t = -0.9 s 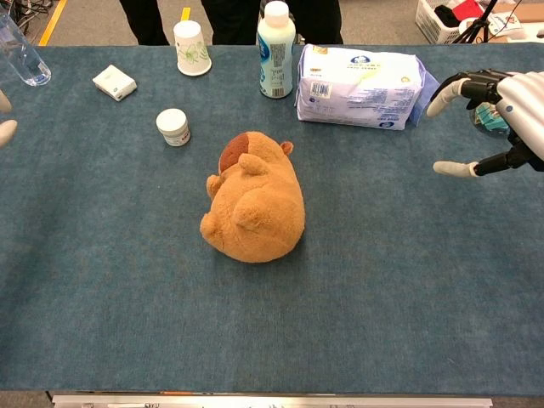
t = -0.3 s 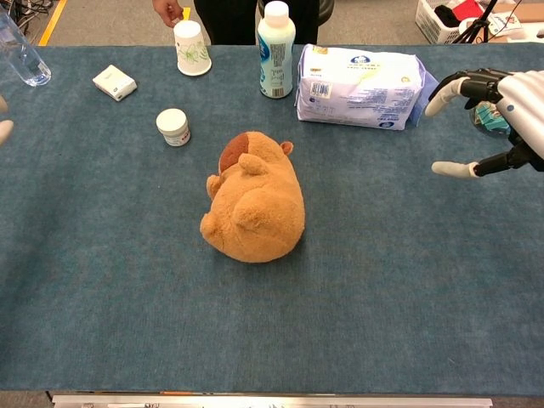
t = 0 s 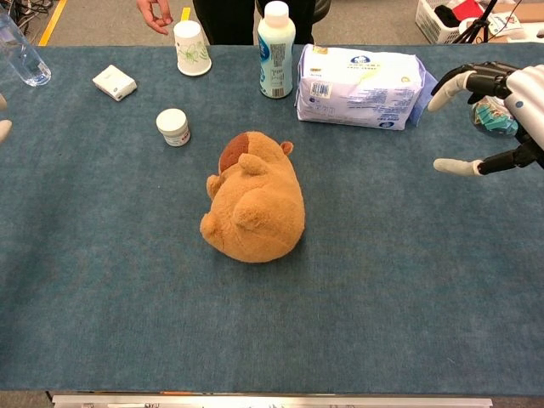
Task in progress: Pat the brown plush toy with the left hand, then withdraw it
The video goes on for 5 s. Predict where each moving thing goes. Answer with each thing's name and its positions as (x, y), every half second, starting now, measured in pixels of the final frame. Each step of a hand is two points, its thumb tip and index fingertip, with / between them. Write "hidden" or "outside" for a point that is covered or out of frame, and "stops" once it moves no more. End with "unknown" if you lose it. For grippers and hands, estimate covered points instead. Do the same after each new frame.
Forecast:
brown plush toy: (254, 199) (254, 199) (254, 199) (254, 199) (254, 199) (254, 199) (256, 202) (254, 199) (248, 195) (235, 197) (235, 200)
left robot hand: (9, 122)/(5, 107) (50, 150)/(60, 113) (126, 150)/(176, 133) (180, 182)/(237, 150) (207, 199)/(266, 167) (211, 227)/(270, 199) (213, 243)/(271, 215) (208, 227)/(265, 195) (197, 221)/(250, 186) (110, 147)/(158, 101) outside
right robot hand: (435, 164)/(430, 109) (451, 136)/(446, 75) (507, 96)/(509, 23) outside outside outside outside outside outside outside outside

